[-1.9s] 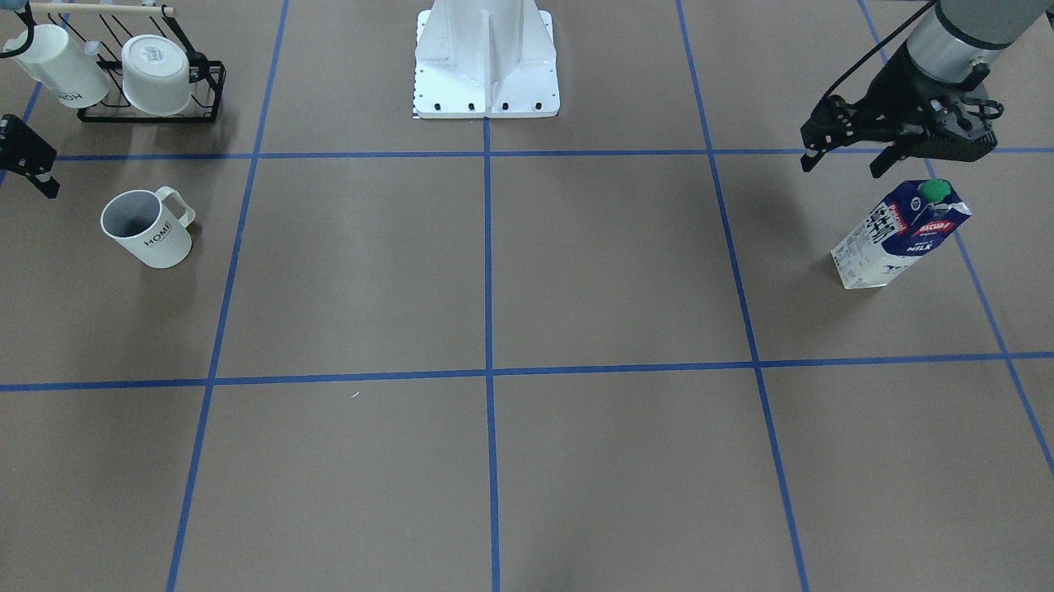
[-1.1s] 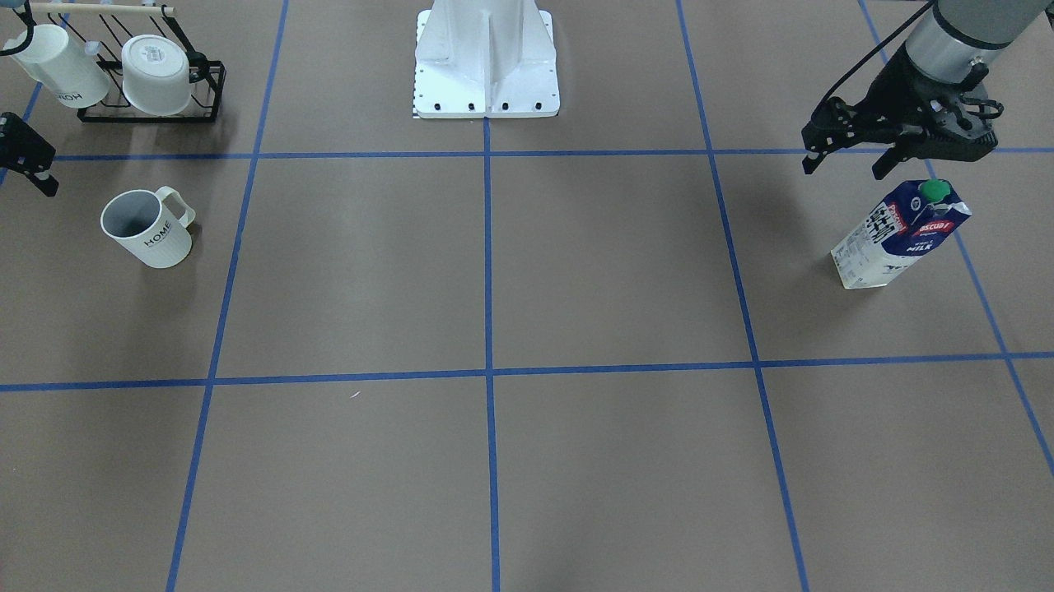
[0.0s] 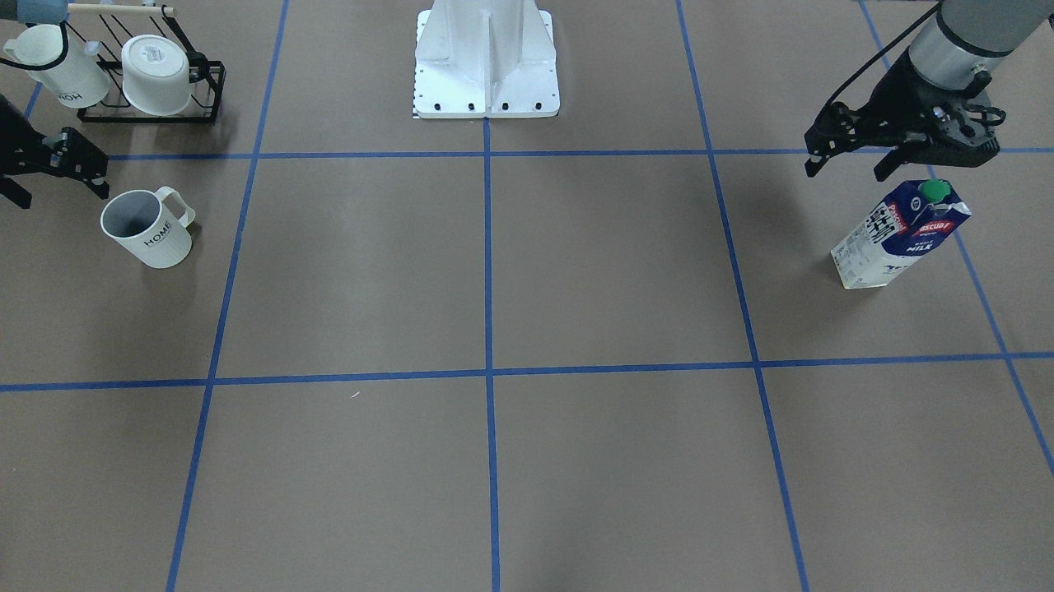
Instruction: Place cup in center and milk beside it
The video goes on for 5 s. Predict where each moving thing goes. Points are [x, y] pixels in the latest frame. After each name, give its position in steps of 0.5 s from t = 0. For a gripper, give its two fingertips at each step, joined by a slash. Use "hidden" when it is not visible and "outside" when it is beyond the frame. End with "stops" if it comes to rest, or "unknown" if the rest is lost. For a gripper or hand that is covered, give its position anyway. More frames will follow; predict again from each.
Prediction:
white mug with lettering: [148, 229] [148, 229] [148, 229] [170, 235] [253, 259] [336, 283] [422, 331] [497, 379] stops
robot's left gripper: [875, 176]/[811, 171] [877, 177]/[813, 173] [878, 178]/[813, 174] [877, 178]/[813, 174] [876, 176]/[812, 172] [884, 174]/[819, 169] [916, 172]/[850, 169] [925, 170]/[859, 169] [968, 167]/[901, 167] [993, 199]/[929, 198] [988, 222]/[929, 222]
robot's right gripper: [104, 196]/[32, 205] [124, 217]/[57, 223] [138, 217]/[78, 222] [127, 221]/[98, 224] [136, 221]/[133, 221] [281, 262]/[277, 262] [434, 337]/[431, 337] [465, 368]/[462, 368] [495, 361]/[453, 362] [428, 318]/[363, 324] [397, 303]/[334, 308]

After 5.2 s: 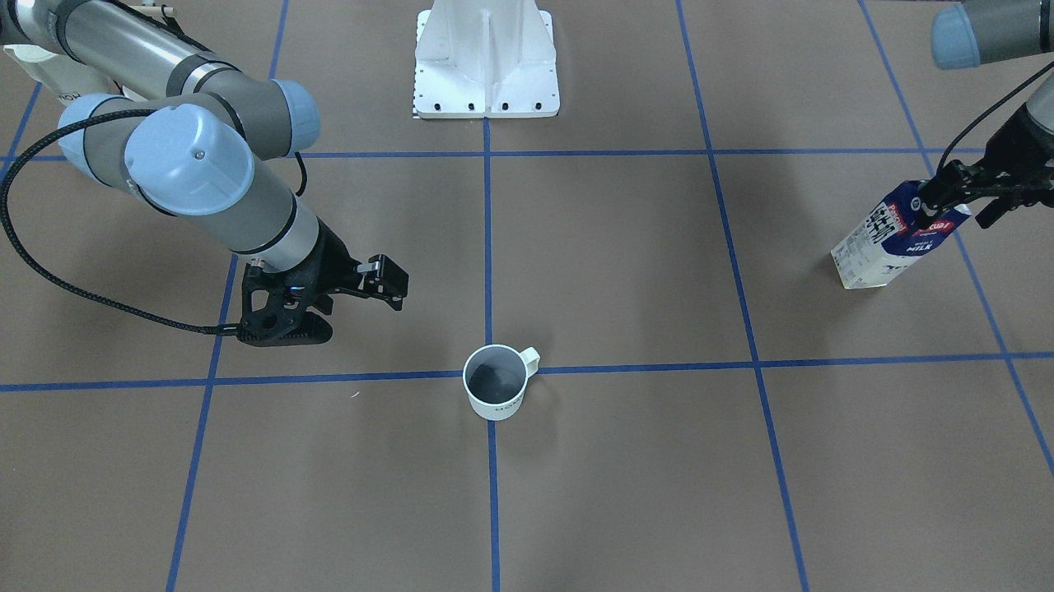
blue and white milk carton: [899, 235] [901, 234] [896, 236] [818, 267] [740, 298] [664, 329] [615, 350] [567, 372] stops
robot's left gripper: [979, 223]/[922, 224] [953, 223]/[898, 224] [952, 219]/[908, 221] [933, 221]/[903, 223] [858, 251]/[820, 255] [694, 311]/[657, 313] [596, 363]/[560, 366] [602, 365]/[546, 368] [692, 273]/[618, 275] [892, 179]/[817, 180] [988, 157]/[911, 152]
robot's right gripper: [396, 303]/[332, 308] [393, 304]/[329, 309] [393, 304]/[329, 309] [353, 297]/[288, 299] [204, 217]/[134, 224] [143, 183]/[71, 190] [136, 181]/[62, 188] [132, 183]/[58, 189] [130, 184]/[56, 189] [67, 182]/outside [13, 177]/outside

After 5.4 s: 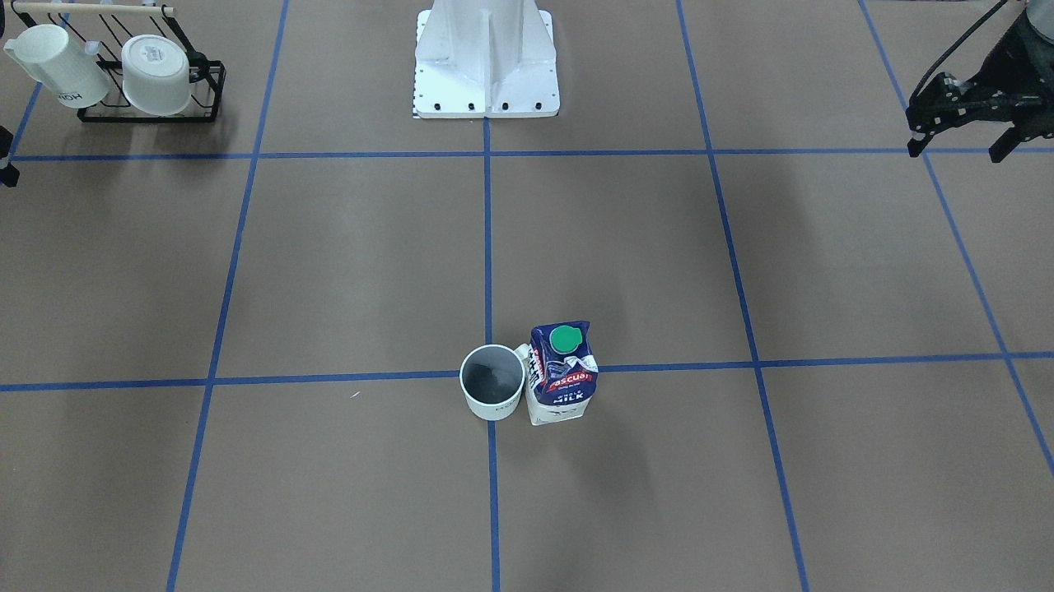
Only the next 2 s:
robot's left gripper: [991, 157]/[915, 151] [978, 158]/[905, 151] [964, 160]/[893, 154] stops

